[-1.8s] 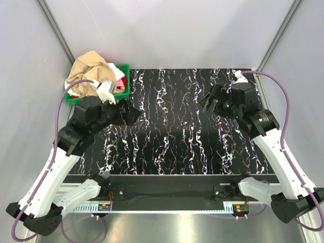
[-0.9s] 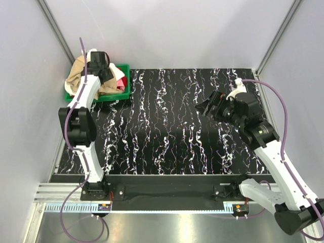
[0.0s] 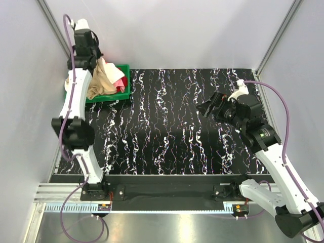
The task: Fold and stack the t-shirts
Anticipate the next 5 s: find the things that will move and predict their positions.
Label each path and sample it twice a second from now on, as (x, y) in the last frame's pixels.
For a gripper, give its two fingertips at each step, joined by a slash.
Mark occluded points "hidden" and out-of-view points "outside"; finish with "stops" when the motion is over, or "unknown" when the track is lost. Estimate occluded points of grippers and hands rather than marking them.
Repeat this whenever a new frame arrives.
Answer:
tan t-shirt: (92, 77) (132, 96) (165, 138) (171, 148) (171, 149) (170, 134) (181, 128) (196, 123) (199, 121) (199, 121) (195, 113)
robot's left gripper: (95, 50)/(95, 50) (88, 26)/(88, 26) (132, 124)/(132, 124) (134, 126)/(134, 126) (134, 123)/(134, 123) (132, 102)/(132, 102) (158, 128)/(158, 128) (162, 120)/(171, 118) (156, 130)/(166, 128) (167, 125)/(173, 124) (168, 118)/(168, 118)
robot's right gripper: (198, 107)/(212, 111) (201, 106)/(216, 111) (196, 132)/(208, 138) (181, 133)/(191, 137) (166, 125)/(174, 128) (175, 108)/(175, 108) (214, 103)/(214, 103) (230, 94)/(230, 94) (220, 108)/(229, 111) (212, 136)/(219, 141) (218, 130)/(218, 130)

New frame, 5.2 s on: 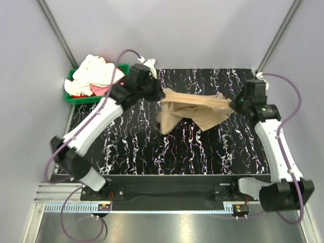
tan t-shirt: (193, 108) (180, 115) (184, 82) (180, 116) (170, 122) (164, 126) (164, 125) (166, 125) (166, 125) (167, 126) (166, 128)
robot's left gripper: (164, 95)/(164, 95) (159, 98)/(159, 98) (146, 59)/(146, 59) (157, 115)/(157, 115) (136, 129)/(136, 129) (129, 128)/(135, 129) (156, 139)/(162, 140) (167, 149)/(174, 149) (172, 148)/(172, 148) (166, 155)/(166, 155) (161, 161)/(161, 161)
robot's right gripper: (231, 104)/(231, 104) (229, 95)/(229, 95) (234, 47)/(234, 47) (229, 102)/(229, 102) (200, 132)/(204, 133) (199, 136)/(204, 139) (200, 126)/(200, 126) (201, 119)/(203, 120) (200, 129)/(204, 131) (192, 152)/(197, 156) (187, 153)/(191, 156)

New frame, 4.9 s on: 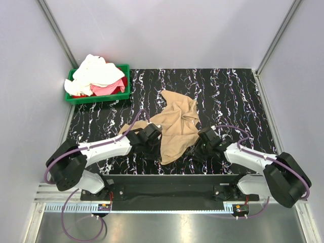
robot's left gripper: (161, 160)/(161, 160) (155, 161)/(155, 161) (152, 154)/(154, 155) (161, 144)/(166, 144) (175, 145)/(177, 145) (170, 140)/(173, 140) (170, 140)/(173, 140) (170, 140)/(173, 140) (160, 130)/(166, 130) (120, 131)/(128, 129) (114, 140)/(121, 137)
robot's right gripper: (187, 154)/(192, 157) (186, 144)/(189, 146) (181, 129)/(185, 130) (184, 137)/(187, 138) (184, 138)/(187, 139) (187, 145)/(190, 146) (185, 145)/(187, 147) (183, 144)/(186, 146) (191, 143)/(191, 143) (218, 125)/(218, 125) (231, 127)/(231, 127)

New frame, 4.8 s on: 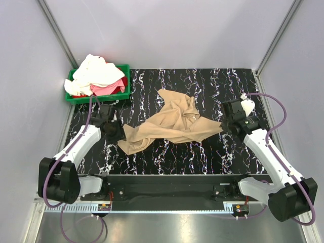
tan t-shirt: (169, 124) (176, 126) (182, 128) (182, 128) (180, 127) (178, 126) (178, 126) (178, 126) (180, 97) (199, 119) (206, 143)
robot's left gripper: (118, 142)/(125, 140) (114, 138)/(120, 133) (118, 136)/(124, 132) (129, 131)/(129, 131) (110, 117)/(110, 117) (130, 125)/(137, 125) (137, 137)/(144, 137) (144, 137)/(144, 137) (134, 69)/(134, 69) (113, 86)/(113, 86) (144, 124)/(144, 124)
robot's right gripper: (227, 127)/(227, 127) (247, 120)/(247, 120) (257, 117)/(257, 117) (251, 117)/(251, 117) (253, 117)/(253, 117) (246, 119)/(246, 119) (244, 118)/(244, 118) (242, 119)/(242, 119) (253, 79)/(253, 79) (312, 82)/(312, 82) (260, 96)/(260, 96)

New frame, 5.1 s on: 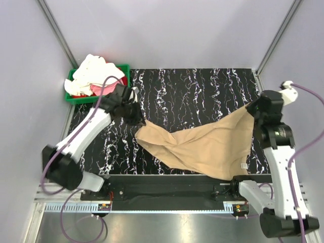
tan t-shirt: (207, 146) (206, 147) (205, 147) (205, 147) (205, 147) (205, 147) (205, 147) (205, 147) (189, 111) (186, 114) (191, 135)
robot's left gripper: (144, 124)/(145, 124) (137, 128)/(143, 126) (135, 140)/(139, 138) (137, 144)/(141, 141) (137, 146)/(141, 143) (139, 144)/(143, 142) (140, 144)/(141, 143) (141, 143)/(141, 143) (128, 63)/(128, 63) (113, 75)/(113, 75) (128, 108)/(128, 107)
robot's right gripper: (254, 102)/(254, 102) (245, 106)/(245, 106) (245, 104)/(245, 104) (245, 104)/(245, 104) (244, 104)/(244, 104) (244, 103)/(244, 103) (244, 103)/(244, 103) (243, 105)/(243, 105) (257, 65)/(257, 65) (310, 63)/(310, 63) (285, 84)/(285, 84)

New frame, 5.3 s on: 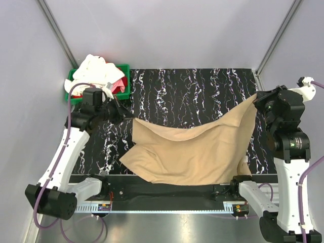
tan t-shirt: (193, 149) (194, 126) (195, 95) (212, 131) (201, 136) (194, 118) (194, 108) (194, 109) stops
robot's left gripper: (135, 116)/(135, 116) (135, 83)/(135, 83) (121, 61)/(121, 61) (100, 80)/(100, 80) (136, 73)/(136, 73) (149, 72)/(149, 72) (144, 66)/(144, 66) (139, 74)/(139, 74) (140, 84)/(140, 84) (139, 86)/(139, 86) (139, 87)/(139, 87)
robot's right gripper: (260, 92)/(260, 92) (262, 66)/(262, 66) (297, 50)/(297, 50) outside (276, 46)/(276, 46) (246, 65)/(246, 65) (247, 71)/(247, 71) (253, 78)/(253, 78) (246, 101)/(246, 101) (247, 97)/(247, 97) (244, 107)/(244, 107)

